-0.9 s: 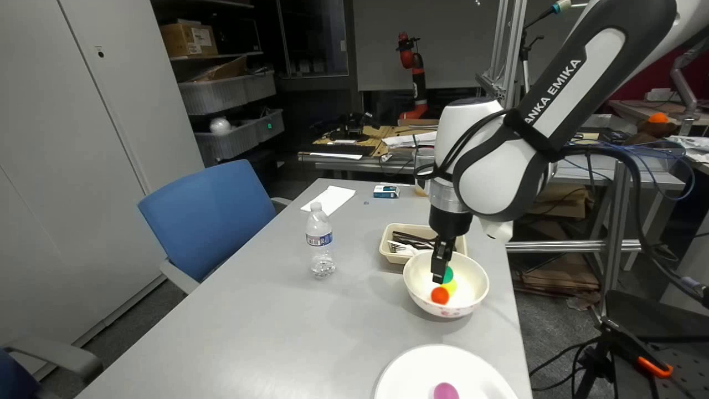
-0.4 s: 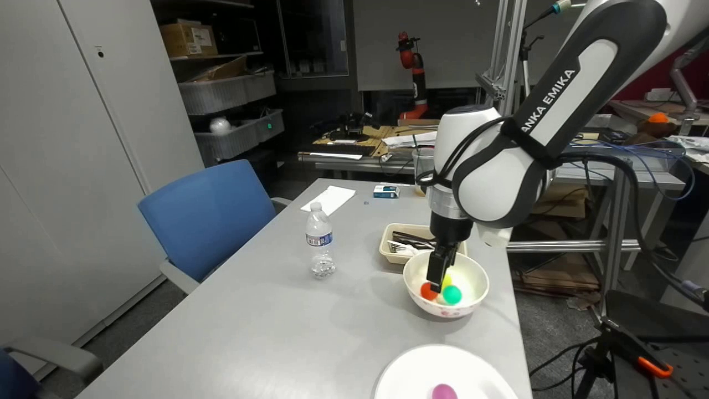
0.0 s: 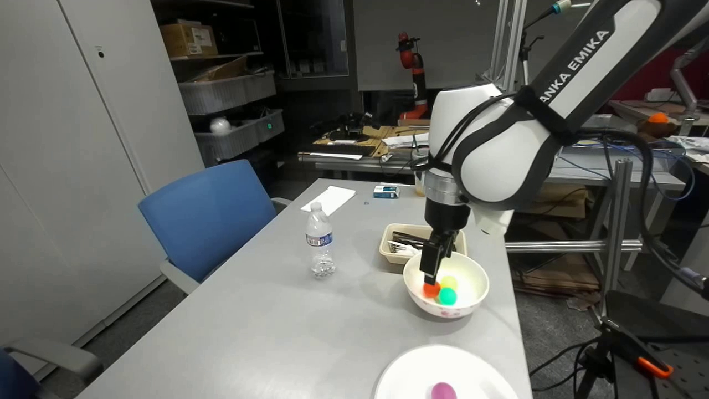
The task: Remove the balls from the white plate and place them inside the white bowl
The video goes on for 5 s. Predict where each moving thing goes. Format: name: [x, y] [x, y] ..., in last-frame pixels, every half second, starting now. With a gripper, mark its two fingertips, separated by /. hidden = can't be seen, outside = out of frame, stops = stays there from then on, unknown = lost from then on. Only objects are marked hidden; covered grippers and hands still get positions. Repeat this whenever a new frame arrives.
purple ball: [444, 393] [444, 393] [444, 393] [444, 393] [444, 393] [444, 393] [444, 393] [444, 392] [440, 373] [437, 354] [436, 323]
gripper: [445, 256]/[431, 281] [444, 268]/[433, 300] [458, 314]/[451, 355] [464, 347]/[464, 397] [463, 344]/[464, 393] [450, 340]/[453, 390] [441, 356]/outside [446, 377]/outside [447, 390]/outside [439, 367]/[440, 392] [441, 298]/[442, 317]

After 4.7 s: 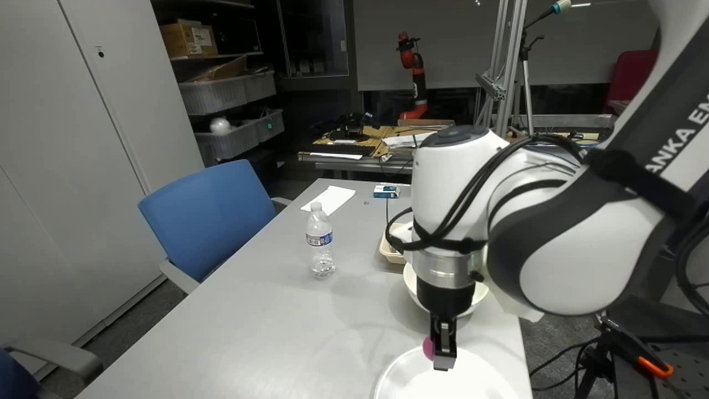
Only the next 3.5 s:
purple ball: [435, 348] [436, 310] [436, 277] [433, 274] [430, 272] [434, 276] stops
gripper: [440, 346]/[441, 369] [442, 281]/[442, 299] [443, 277]/[442, 294] [444, 254]/[440, 268] [448, 254]/[441, 268] [452, 246]/[436, 270] [451, 225]/[433, 248] [452, 203]/[432, 224]

